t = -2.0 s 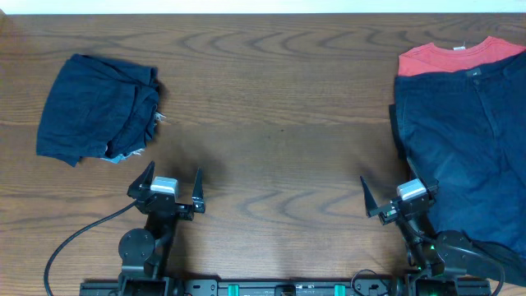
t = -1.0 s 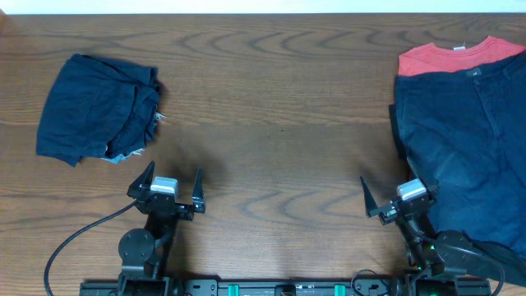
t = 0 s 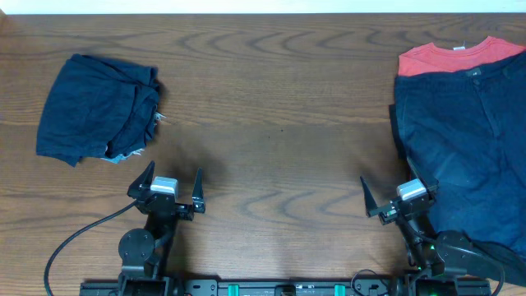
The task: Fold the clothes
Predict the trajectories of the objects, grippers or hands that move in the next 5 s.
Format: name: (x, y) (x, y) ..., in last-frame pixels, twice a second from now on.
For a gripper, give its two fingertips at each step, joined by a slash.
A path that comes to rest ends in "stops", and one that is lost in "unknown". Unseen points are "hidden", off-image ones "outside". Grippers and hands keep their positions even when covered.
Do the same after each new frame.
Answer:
robot's left gripper: (156, 163)/(199, 170) (156, 163)/(199, 170) (156, 163)/(199, 170) (156, 163)/(199, 170) (156, 163)/(199, 170) (156, 163)/(199, 170) (158, 155)/(203, 166) (149, 125)/(197, 134) (161, 104)/(205, 108) (163, 111)/(206, 115) (163, 111)/(206, 115)
robot's right gripper: (362, 177)/(405, 159) (362, 177)/(405, 159) (362, 177)/(405, 159) (362, 177)/(405, 159) (362, 177)/(405, 159) (362, 177)/(406, 158) (363, 175)/(407, 155) (378, 145)/(423, 134) (373, 83)/(409, 82) (382, 81)/(412, 88) (406, 95)/(410, 96)

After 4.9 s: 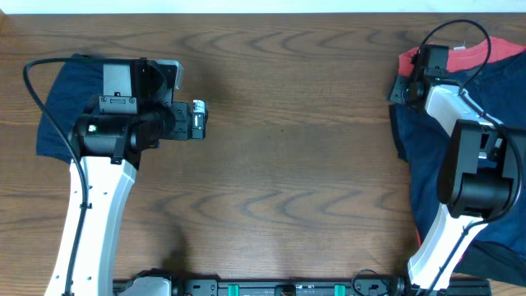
navy blue shorts: (470, 158) (477, 159) (448, 153) (348, 150) (325, 159) (325, 158) (303, 159) (250, 163) stops
robot's left gripper: (163, 111)/(206, 115) (163, 111)/(206, 115) (158, 108)/(202, 113) (90, 117)/(151, 116) (161, 101)/(208, 109) (233, 116)/(259, 124) (242, 135)/(243, 136) (163, 160)/(164, 159) (165, 142)/(173, 139) (151, 124)/(168, 119) (151, 126)/(168, 121)
robot's right gripper: (399, 92)/(411, 95) (433, 74)/(433, 74) (446, 24)/(446, 24) (238, 119)/(267, 95) (351, 61)/(389, 62) (392, 82)/(426, 92) (381, 87)/(413, 98) (369, 95)/(401, 101) (324, 96)/(337, 97) (328, 99)/(330, 99) (336, 72)/(342, 74)

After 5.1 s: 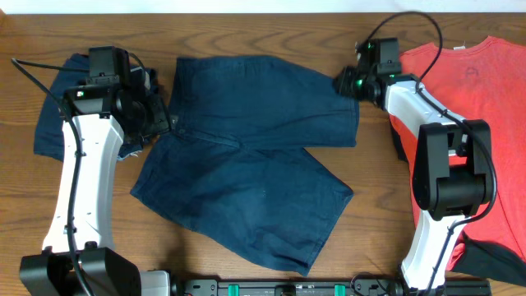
navy blue shorts: (247, 160) (247, 160) (248, 158) (250, 155) (250, 155) (250, 155) (272, 143) stops
robot's left gripper: (151, 127)/(168, 122) (152, 127)/(169, 122) (152, 127)/(169, 122) (152, 132)/(170, 127) (136, 136)/(165, 130) (133, 138)/(166, 132) (132, 136)/(168, 130) (145, 173)/(177, 166) (167, 212)/(184, 204) (181, 210)/(182, 210) (181, 210)/(182, 210)
robot's right gripper: (333, 87)/(343, 90) (326, 102)/(338, 105) (328, 69)/(328, 69) (358, 66)/(370, 73) (342, 139)/(361, 143) (339, 189)/(344, 190) (367, 153)/(380, 156) (363, 148)/(381, 153) (361, 177)/(378, 183) (350, 212)/(365, 219) (334, 238)/(351, 246)

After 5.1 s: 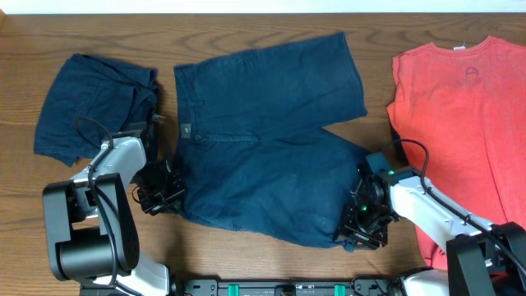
navy blue shorts: (272, 143) (272, 143) (272, 143) (272, 143) (272, 143) (269, 142) (262, 136) (262, 126) (264, 118) (262, 120) (260, 123)
robot's left gripper: (181, 210)/(182, 210) (180, 210)/(182, 210) (180, 211)/(181, 211) (180, 211)/(181, 211) (180, 211)/(181, 211) (175, 210)/(176, 209) (162, 202)/(163, 201) (164, 184)/(165, 183) (146, 124)/(168, 116) (151, 149)/(180, 138) (154, 153)/(184, 144)
robot's right gripper: (335, 239)/(350, 247) (352, 235)/(355, 237) (352, 225)/(369, 233) (344, 239)/(365, 250) (346, 231)/(355, 237) (355, 224)/(355, 224) (380, 157)/(380, 157) (358, 78)/(358, 78) (326, 45)/(339, 49) (341, 95)/(370, 102) (336, 109)/(342, 109)

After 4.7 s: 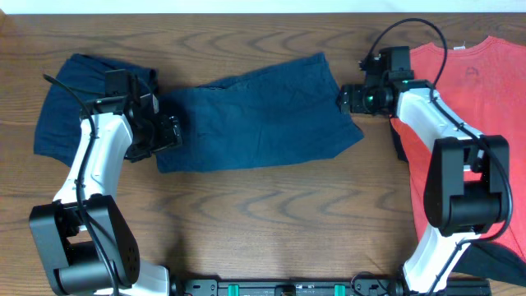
navy blue shorts: (262, 120) (258, 126) (265, 135) (266, 137) (266, 137) (266, 137) (268, 135) (272, 130) (271, 132) (274, 134) (281, 139)
robot's left gripper: (153, 150)/(183, 141) (155, 156)/(184, 148) (155, 156)/(184, 149) (159, 154)/(189, 148) (159, 153)/(189, 147) (159, 153)/(189, 147) (159, 152)/(189, 146) (159, 150)/(189, 145) (182, 128)/(194, 127) (203, 135)/(209, 135) (183, 134)/(199, 134)
robot's right gripper: (338, 100)/(365, 102) (339, 128)/(339, 128) (354, 98)/(372, 98) (343, 98)/(357, 98) (342, 101)/(352, 100) (343, 100)/(349, 99) (347, 88)/(347, 88) (344, 78)/(352, 77) (348, 113)/(359, 114) (343, 149)/(343, 149) (372, 172)/(372, 172)

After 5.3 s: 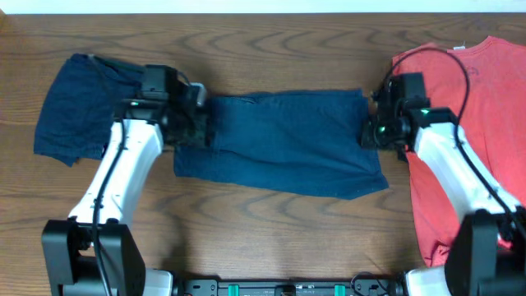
navy blue shorts: (285, 142) (283, 142) (280, 143) (276, 143) (275, 143) (278, 143) (285, 144) (281, 149) (228, 165) (229, 164) (229, 160)
robot's left gripper: (197, 136)/(216, 138) (211, 174)/(224, 175) (203, 178)/(217, 178) (182, 138)/(211, 138) (152, 147)/(186, 139) (169, 155)/(200, 146) (189, 143)/(214, 135) (209, 159)/(210, 159) (164, 138)/(165, 138) (171, 133)/(172, 133) (175, 130)/(176, 129)
robot's right gripper: (355, 131)/(361, 132) (325, 125)/(325, 125) (343, 103)/(343, 103) (351, 116)/(353, 117) (342, 174)/(342, 174) (365, 160)/(365, 160) (366, 159)/(366, 159) (368, 160)/(368, 160) (371, 148)/(371, 148) (313, 144)/(313, 144) (306, 162)/(306, 162)

